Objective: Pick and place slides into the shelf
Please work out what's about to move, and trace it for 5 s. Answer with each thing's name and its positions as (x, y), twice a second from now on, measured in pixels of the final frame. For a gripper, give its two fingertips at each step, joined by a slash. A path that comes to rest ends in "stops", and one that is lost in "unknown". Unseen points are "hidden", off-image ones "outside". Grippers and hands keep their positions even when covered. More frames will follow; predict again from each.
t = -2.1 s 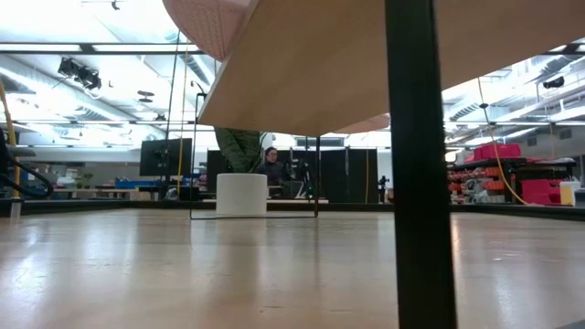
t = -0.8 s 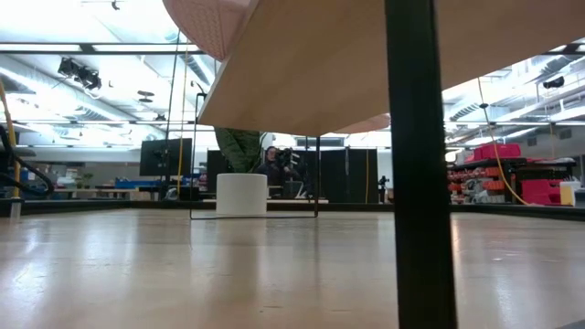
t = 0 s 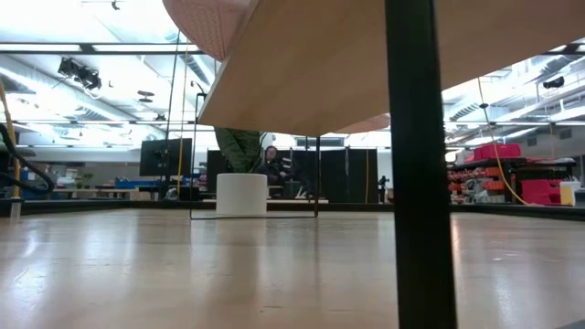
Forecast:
pink slide sandal: (272, 48) (272, 48) (272, 48) (273, 50) (277, 50) (282, 52) (285, 58) (285, 63) stops

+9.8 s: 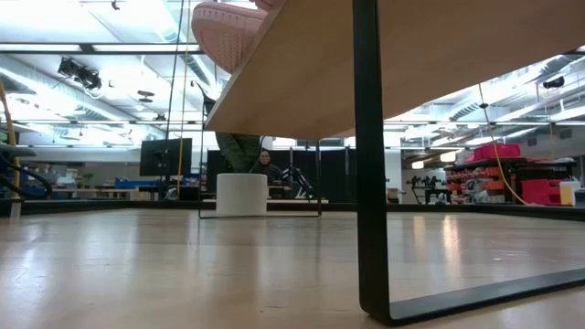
robot's left gripper: outside outside outside outside outside (140, 11)/(140, 11) (143, 25)/(143, 25) (143, 25)/(143, 25) (145, 36)/(145, 36) (147, 44)/(146, 43) (148, 47)/(145, 43)

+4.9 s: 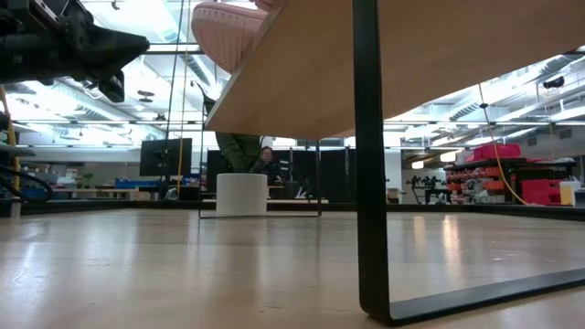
robot's right gripper: outside outside outside (445, 5)/(445, 5) (447, 8)/(447, 8) (462, 7)/(462, 7) (464, 1)/(464, 1) outside (458, 26)/(458, 26) (457, 71)/(457, 71) (457, 80)/(457, 80)

